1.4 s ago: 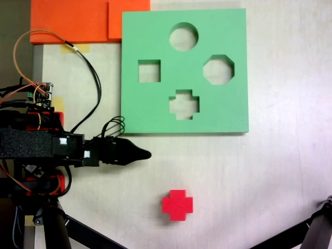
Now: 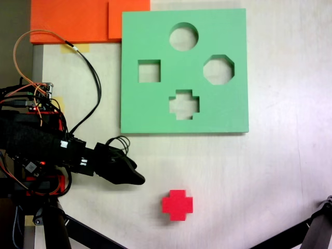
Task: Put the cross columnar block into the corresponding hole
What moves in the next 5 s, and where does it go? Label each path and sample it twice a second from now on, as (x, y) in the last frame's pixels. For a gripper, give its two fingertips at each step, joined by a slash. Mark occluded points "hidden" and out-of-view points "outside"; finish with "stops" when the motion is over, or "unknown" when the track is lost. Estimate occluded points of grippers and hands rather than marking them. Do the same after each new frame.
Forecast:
red cross-shaped block: (177, 205) (177, 205) (177, 205) (177, 205) (177, 205) (178, 205) (179, 204) (177, 203) (186, 160) (186, 110) (182, 96)
gripper: (143, 176)/(125, 164) (127, 179)/(112, 162) (147, 197)/(122, 168) (180, 218)/(141, 172) (192, 224)/(155, 179) (189, 223)/(157, 182) (184, 218)/(160, 186) (177, 213)/(156, 184) (190, 177)/(162, 153) (194, 112)/(160, 100) (191, 105)/(157, 94)

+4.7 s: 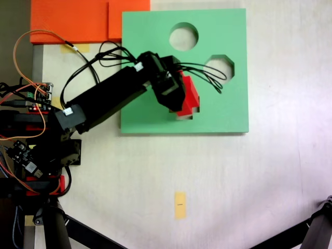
red cross-shaped block: (182, 94) (182, 97) (182, 98) (182, 98) (182, 99) (183, 100) stops
gripper: (191, 104)/(157, 94) (191, 106)/(158, 95) (190, 108)/(158, 96) (191, 108)/(159, 96) (191, 106)/(159, 95) (194, 112)/(161, 99) (207, 106)/(152, 88) (173, 121)/(129, 117) (172, 153)/(150, 148) (151, 154)/(129, 151) (149, 154)/(127, 151)

